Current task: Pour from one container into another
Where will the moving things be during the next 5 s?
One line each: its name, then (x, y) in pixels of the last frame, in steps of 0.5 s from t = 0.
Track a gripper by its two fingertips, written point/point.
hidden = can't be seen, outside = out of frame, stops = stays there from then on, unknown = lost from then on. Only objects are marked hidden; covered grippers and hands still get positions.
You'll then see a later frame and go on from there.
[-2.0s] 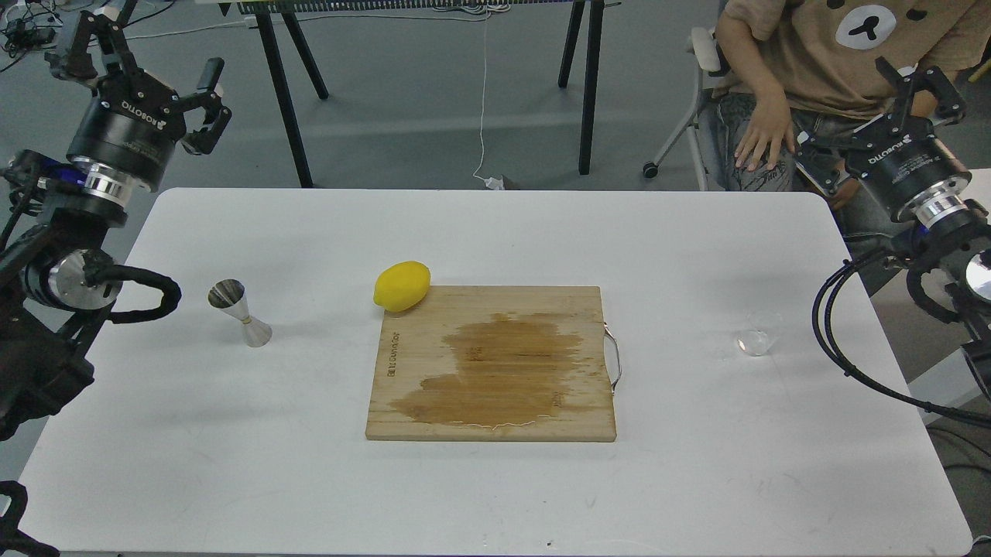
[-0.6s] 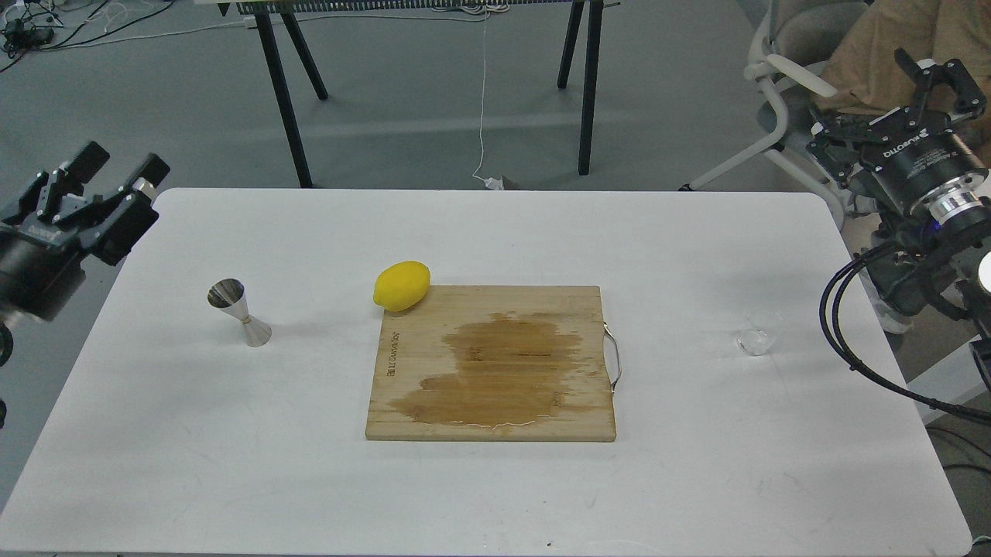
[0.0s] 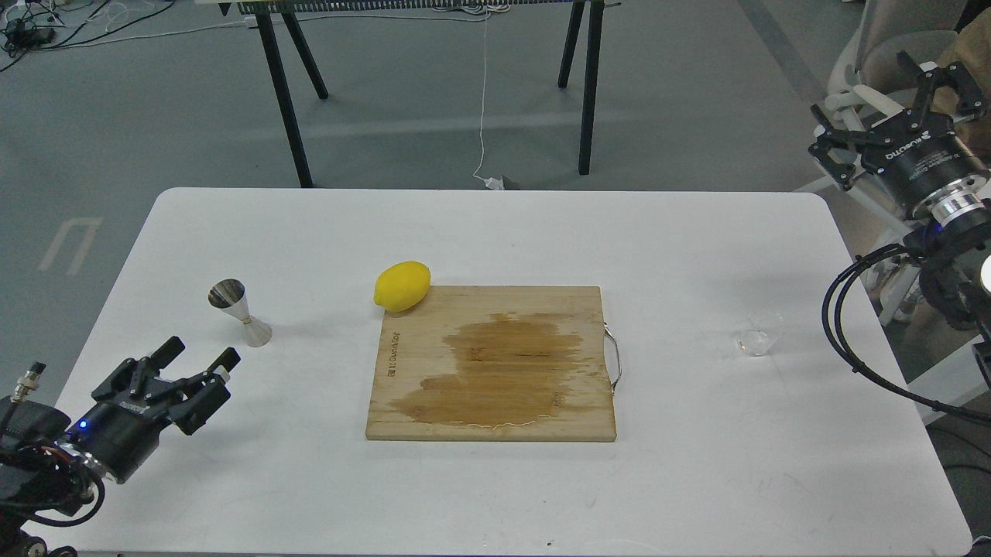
steel jigger: (240, 313) (240, 313) (240, 313) (240, 313) (241, 313) (242, 313) (248, 306) (284, 242) (488, 206) (519, 310) (508, 331)
robot's left gripper: (226, 355)/(172, 344) (255, 356)/(202, 348) (263, 346)/(210, 342) (277, 324)/(224, 320) (282, 317)/(230, 316) (277, 301)/(239, 302) (256, 305)/(255, 305) (286, 220)/(285, 220) (529, 226)/(529, 225) (535, 308)/(534, 307) (520, 336)/(513, 327)
robot's right gripper: (897, 64)/(817, 110) (909, 58)/(827, 105) (921, 52)/(838, 100) (925, 53)/(841, 101) (933, 51)/(848, 98) (949, 47)/(862, 95) (957, 43)/(868, 91) (957, 46)/(869, 94) (975, 58)/(887, 106) stops

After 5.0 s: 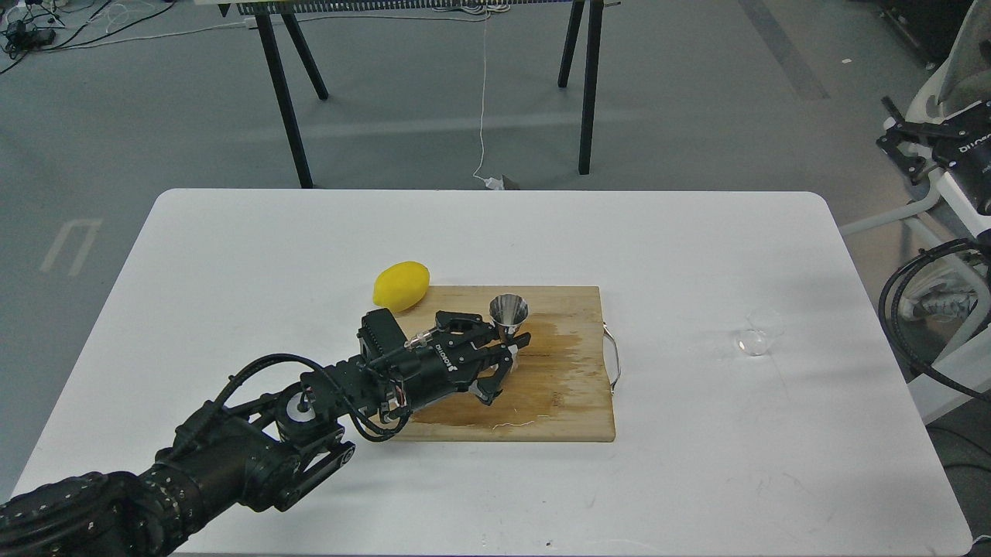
steel jigger: (508, 331) (499, 345) (494, 354) stops
robot's left gripper: (520, 337)/(512, 328) (510, 353)/(500, 340) (514, 371)/(483, 328) (511, 392)/(477, 345) (455, 385)/(420, 341) (307, 167)/(260, 153) (73, 14)/(129, 83) (112, 39)/(167, 104) (126, 65)/(178, 127) (136, 72)/(186, 134) (138, 80)/(187, 142)
robot's right gripper: (978, 55)/(889, 103) (978, 54)/(889, 102) (980, 53)/(890, 101) (981, 55)/(892, 102) (978, 56)/(888, 102) (977, 54)/(887, 101) (869, 55)/(791, 87) (881, 268)/(822, 294) (819, 334)/(766, 349) (825, 333)/(770, 344) (795, 342)/(741, 352)

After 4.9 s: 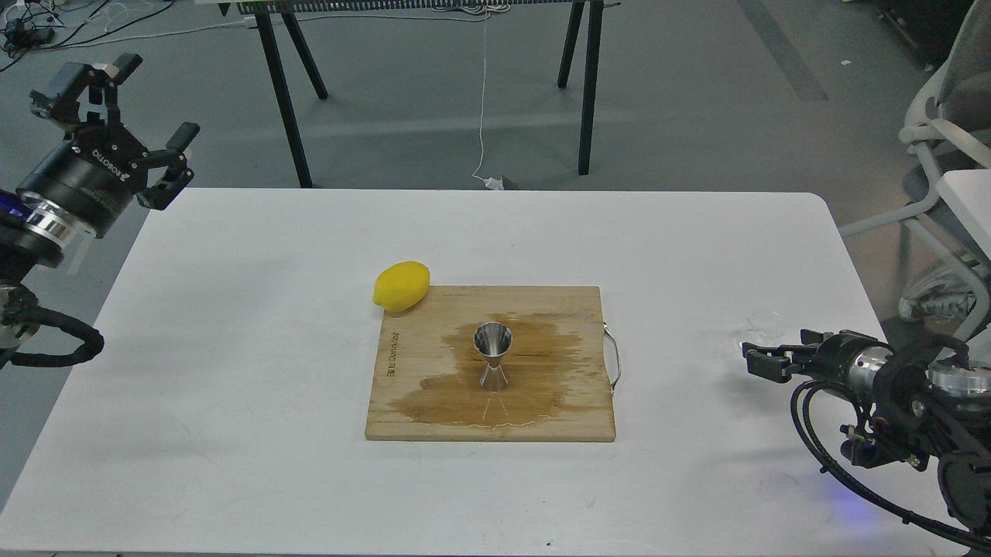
small clear glass cup: (757, 334) (757, 334) (757, 334) (757, 334) (755, 332) (717, 198) (599, 172) (512, 246) (490, 279) stops
robot's left gripper: (137, 78)/(187, 140) (147, 86)/(195, 146) (146, 93)/(193, 153) (147, 97)/(194, 156) (147, 104)/(194, 163) (150, 112)/(195, 170) (156, 118)/(200, 176) (156, 119)/(200, 177) (155, 126)/(199, 184) stops
robot's right gripper: (801, 339)/(747, 350) (788, 337)/(736, 346) (770, 334)/(727, 342) (765, 333)/(734, 339) (755, 331)/(736, 335) (725, 194)/(708, 205) (542, 157)/(536, 180) (480, 234)/(487, 256) (480, 260)/(492, 276) (486, 267)/(500, 280) (478, 274)/(493, 284)

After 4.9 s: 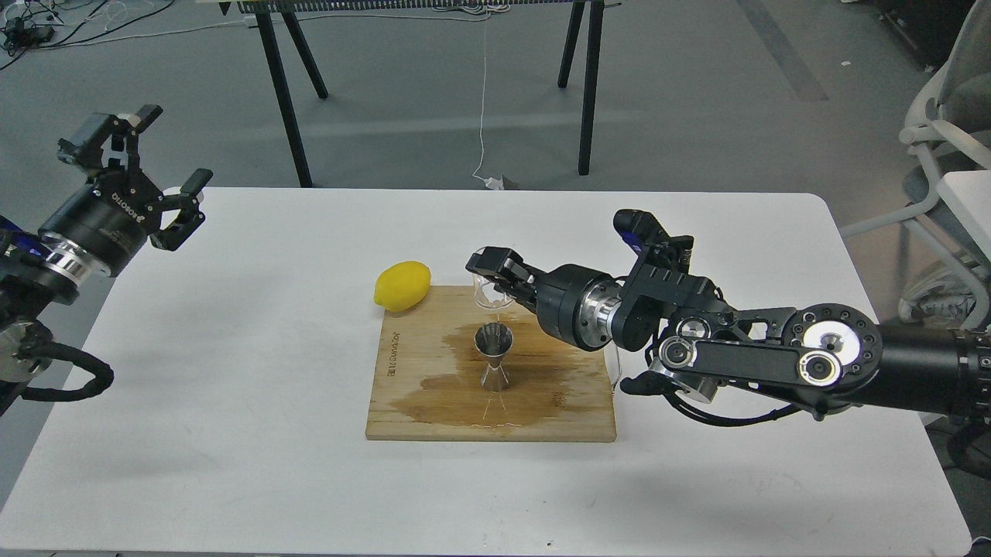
small clear glass cup: (494, 286) (483, 280) (491, 261) (540, 206) (711, 179) (804, 261) (785, 302) (762, 335) (753, 338) stops
robot's left gripper: (157, 128)/(200, 185) (157, 128)/(200, 185) (156, 127)/(200, 185) (156, 128)/(199, 185) (158, 128)/(201, 185) (177, 131)/(220, 188) stops
robot's right gripper: (480, 270)/(495, 281) (470, 274)/(486, 281) (467, 284)/(484, 287) (502, 188)/(511, 205) (757, 156)/(736, 168) (808, 254)/(787, 257) (782, 302)/(762, 306) (769, 330)/(749, 335) (757, 334)/(727, 341) (767, 331)/(720, 343) (771, 329)/(717, 342)

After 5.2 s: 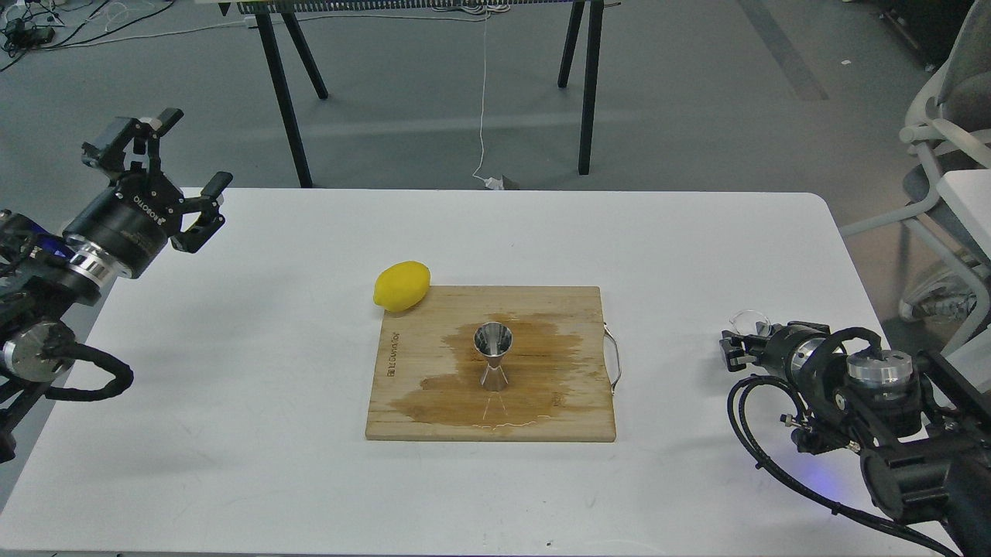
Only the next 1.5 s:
robot's right gripper: (771, 329)/(717, 342) (771, 330)/(716, 343) (768, 320)/(713, 334) (807, 185)/(743, 218)

